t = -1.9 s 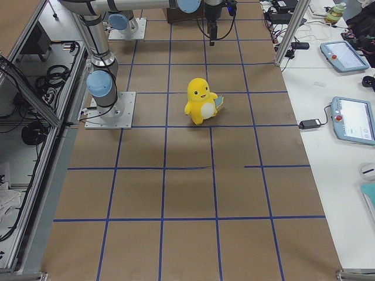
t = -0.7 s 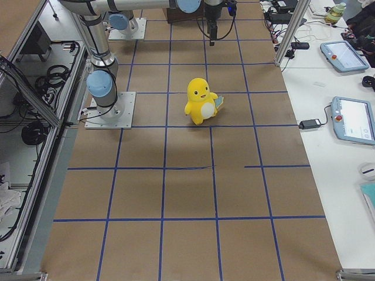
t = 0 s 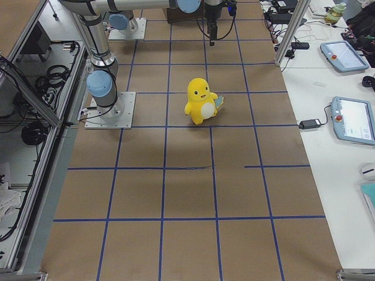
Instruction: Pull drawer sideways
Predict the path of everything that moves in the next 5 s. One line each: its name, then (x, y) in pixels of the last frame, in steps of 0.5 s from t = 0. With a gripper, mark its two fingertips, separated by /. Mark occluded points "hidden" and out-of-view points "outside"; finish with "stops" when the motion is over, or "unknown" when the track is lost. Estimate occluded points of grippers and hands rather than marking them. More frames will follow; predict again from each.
robot's left gripper: outside outside outside/(199, 1) outside/(201, 9) outside/(201, 9) outside/(200, 9) outside/(201, 6) stops

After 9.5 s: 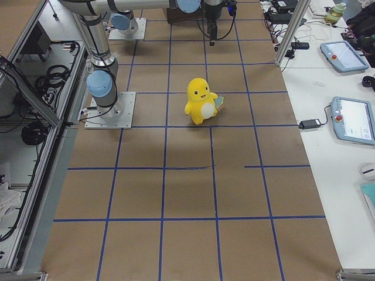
robot's left gripper: outside/(194, 1) outside outside outside outside outside/(196, 1) outside/(196, 1) (196, 0)/(197, 3) (197, 1)/(198, 4) stops

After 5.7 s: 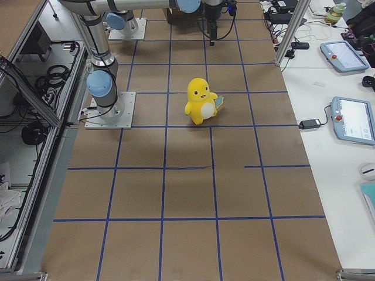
robot's left gripper: (198, 4)/(199, 6) (199, 4)/(200, 7) (200, 6)/(201, 8) (201, 7)/(202, 9) (202, 7)/(202, 10) (202, 7)/(203, 11) (203, 4)/(207, 17) (201, 1)/(206, 13) outside/(203, 1) outside outside

